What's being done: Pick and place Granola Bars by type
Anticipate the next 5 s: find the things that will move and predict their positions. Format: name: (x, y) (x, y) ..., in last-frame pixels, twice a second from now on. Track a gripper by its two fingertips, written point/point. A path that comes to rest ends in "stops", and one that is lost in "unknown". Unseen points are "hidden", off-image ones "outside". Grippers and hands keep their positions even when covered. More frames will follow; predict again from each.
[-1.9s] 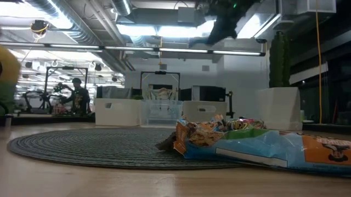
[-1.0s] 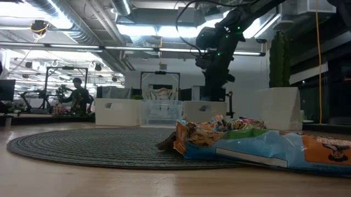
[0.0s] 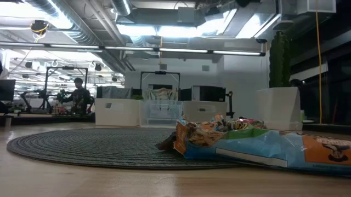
pink and white granola bar: (242, 126) (242, 127) (242, 127) (245, 123) (246, 104) (237, 77) hidden (185, 9) (175, 37) (164, 82) (162, 101)
white and orange granola bar: (204, 123) (201, 123) (199, 123) (195, 123) (207, 123) (212, 123) stops
blue Quaker granola bar: (270, 149) (270, 149) (270, 149) (272, 149) (285, 148) (291, 148) stops
brown granola bar: (193, 137) (191, 137) (188, 137) (185, 137) (193, 137) (196, 136) stops
round gray placemat: (154, 146) (154, 146) (154, 146) (156, 146) (170, 145) (175, 145) stops
robot's right gripper: outside (279, 10)/(250, 21) (270, 112)/(230, 114) (250, 127)/(216, 126) (260, 132)/(251, 132) (219, 39)/(217, 40) outside outside/(183, 0) (171, 28)/(171, 28) (159, 78)/(159, 78) (158, 79)/(160, 81)

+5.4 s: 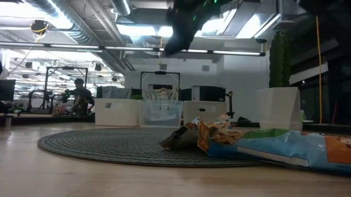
white and orange granola bar: (212, 123) (212, 123) (212, 123) (212, 123) (212, 123) (213, 123) (212, 121) (213, 79) hidden hidden hidden
robot's right gripper: (164, 50)/(165, 55) outside outside/(208, 2) (199, 83)/(208, 92) (192, 99)/(209, 111) (193, 121)/(210, 128) (198, 128)/(205, 131) (197, 90)/(198, 90) (218, 12)/(219, 14) outside outside

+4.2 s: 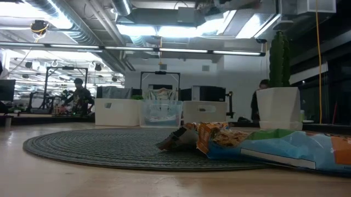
white and orange granola bar: hidden hidden hidden (189, 21) (186, 33) (184, 45) (185, 47) (189, 50) (196, 51) (194, 50) (187, 54)
robot's left gripper: outside outside outside (145, 1)/outside (142, 9)/(147, 5) (134, 19)/(139, 18) (134, 18)/(139, 18) (123, 16)/(128, 17) (110, 13)/(116, 17) (115, 19)/(120, 22) (117, 10)/(123, 13)
robot's right gripper: (222, 3)/(222, 4) outside outside (178, 13)/(177, 14) (173, 28)/(173, 28) (174, 40)/(174, 41) (173, 39)/(173, 39) (180, 43)/(180, 44) (193, 44)/(193, 44) (192, 46)/(193, 46) (182, 41)/(182, 41)

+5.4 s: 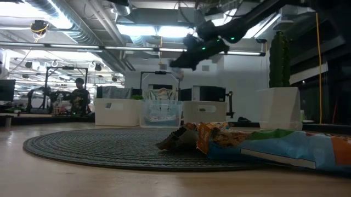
white and orange granola bar: (177, 71) (169, 85) (168, 100) (168, 106) (168, 106) (167, 106) (167, 106) (166, 106) (166, 105) (167, 104) (167, 102)
robot's left gripper: (121, 4)/(127, 6) (127, 2)/(132, 3) (128, 1)/(134, 2) (129, 0)/(135, 1) (129, 0)/(135, 1) (118, 1)/(124, 5) (106, 3)/(112, 8) stops
robot's right gripper: (170, 63)/(170, 64) (162, 78)/(162, 79) (163, 102)/(164, 102) (162, 103)/(163, 103) (162, 103)/(163, 103) (160, 102)/(161, 103) (162, 102)/(163, 103) (158, 100)/(158, 100) (157, 99)/(158, 99) (161, 99)/(162, 99) (161, 98)/(162, 100)

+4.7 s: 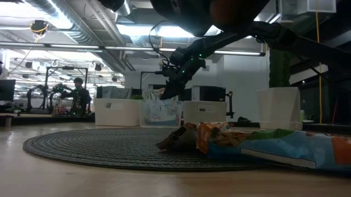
pink and white granola bar: (161, 117) (161, 117) (161, 117) (161, 117) (161, 117) (161, 118) (161, 117) (164, 93) (168, 47) (165, 17) (160, 2)
white and orange granola bar: (167, 104) (167, 100) (167, 98) (166, 103) (167, 110) (167, 114) (166, 114) (163, 116) (160, 118) stops
robot's left gripper: (106, 4)/(112, 8) (107, 4)/(113, 8) (111, 4)/(117, 8) (112, 4)/(118, 8) (114, 4)/(120, 8) (114, 4)/(120, 7) (114, 4)/(120, 7) (112, 2)/(119, 5) outside outside outside
robot's right gripper: (161, 98)/(162, 99) (162, 98)/(165, 101) (156, 89)/(159, 92) (155, 96)/(158, 98) (155, 108)/(157, 110) (158, 118)/(160, 119) (158, 118)/(158, 118) (156, 95)/(156, 95) (168, 42)/(168, 43) (163, 9)/(163, 9) outside

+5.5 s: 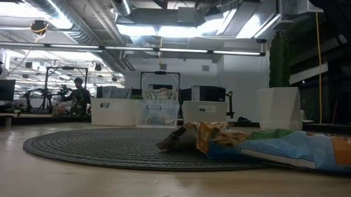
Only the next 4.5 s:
pink and white granola bar: (160, 2) (152, 9) (145, 16) (137, 23) (120, 52) (121, 84) hidden hidden hidden hidden
robot's left gripper: outside outside outside (137, 11)/(138, 11) (124, 49)/(124, 48) (126, 81)/(126, 81) (122, 76)/(126, 74) (129, 5)/outside outside outside
robot's right gripper: outside outside outside outside outside (216, 3)/(217, 4) (212, 9)/(214, 11) (216, 25)/(213, 28) (220, 38)/(215, 41) (242, 55)/(222, 63)

